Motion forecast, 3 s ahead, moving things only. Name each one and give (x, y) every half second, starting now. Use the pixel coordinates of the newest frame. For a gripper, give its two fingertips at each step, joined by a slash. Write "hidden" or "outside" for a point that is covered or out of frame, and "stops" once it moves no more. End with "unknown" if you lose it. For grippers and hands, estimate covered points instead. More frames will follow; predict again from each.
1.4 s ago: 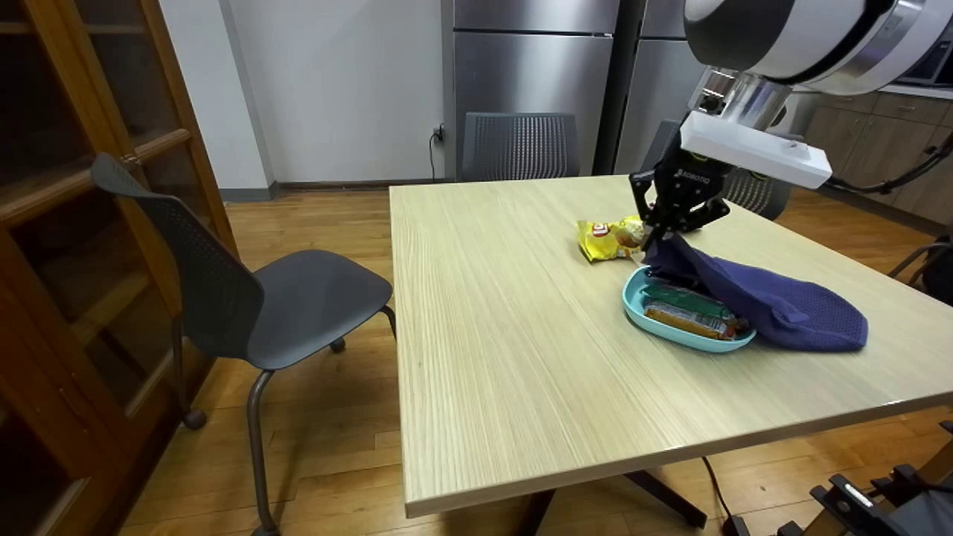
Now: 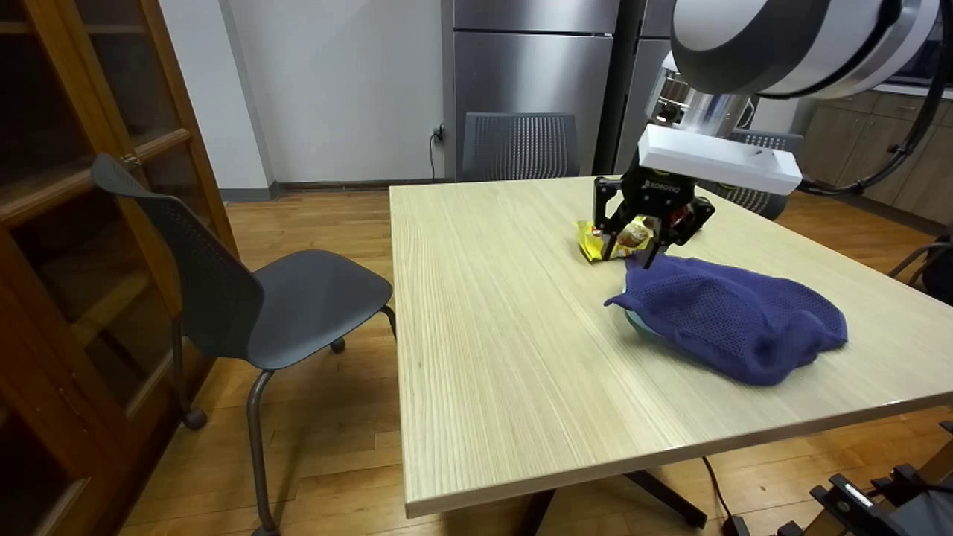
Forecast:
gripper: (641, 263)/(606, 257) (664, 252)/(601, 240) (705, 243)/(643, 225) (788, 247)/(723, 234) (886, 237)/(823, 239) (917, 222)/(861, 228) (917, 223)/(861, 230)

